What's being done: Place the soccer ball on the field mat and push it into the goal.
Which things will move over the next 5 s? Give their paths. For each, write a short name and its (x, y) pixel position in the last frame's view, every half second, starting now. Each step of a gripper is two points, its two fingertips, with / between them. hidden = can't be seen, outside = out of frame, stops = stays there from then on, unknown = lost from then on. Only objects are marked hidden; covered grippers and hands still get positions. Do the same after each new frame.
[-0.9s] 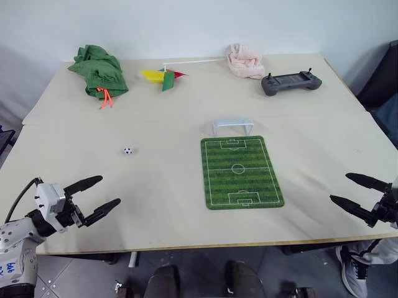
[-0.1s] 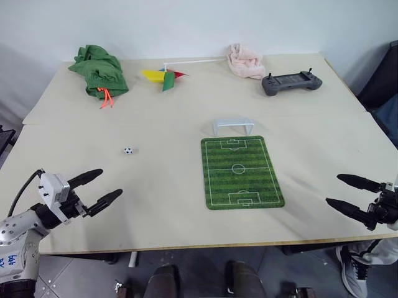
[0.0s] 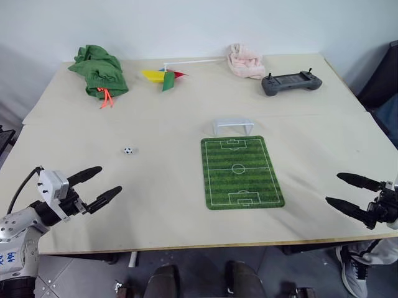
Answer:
small soccer ball: (128, 151) (128, 151) (128, 151) (134, 151) (143, 152) (152, 153) (188, 179) (233, 191) (253, 197) stops
left gripper: (102, 168)/(122, 188) (108, 155)/(129, 171) (115, 142)/(136, 154) (128, 141)/(145, 151) (144, 145)/(155, 153) (160, 148)/(165, 155) (196, 173)/(200, 183) (240, 186)/(245, 197) (259, 191)/(264, 202) (259, 191)/(265, 202) (257, 185)/(267, 209)
right gripper: (336, 175)/(325, 198) (332, 173)/(320, 197) (327, 170)/(315, 197) (329, 169)/(317, 196) (335, 167)/(322, 195) (340, 166)/(328, 193) (338, 169)/(329, 197) (335, 182)/(327, 209) (338, 196)/(330, 225) (343, 198)/(333, 225) (344, 197)/(333, 224)

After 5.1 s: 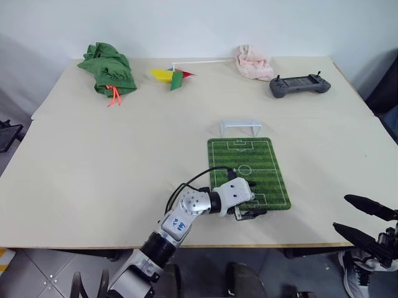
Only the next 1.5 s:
small soccer ball: (251, 196) (249, 195) (251, 195) (253, 181)
left gripper: (256, 184)/(267, 211) (254, 168)/(266, 199) (255, 187)/(263, 204) (257, 188)/(262, 192)

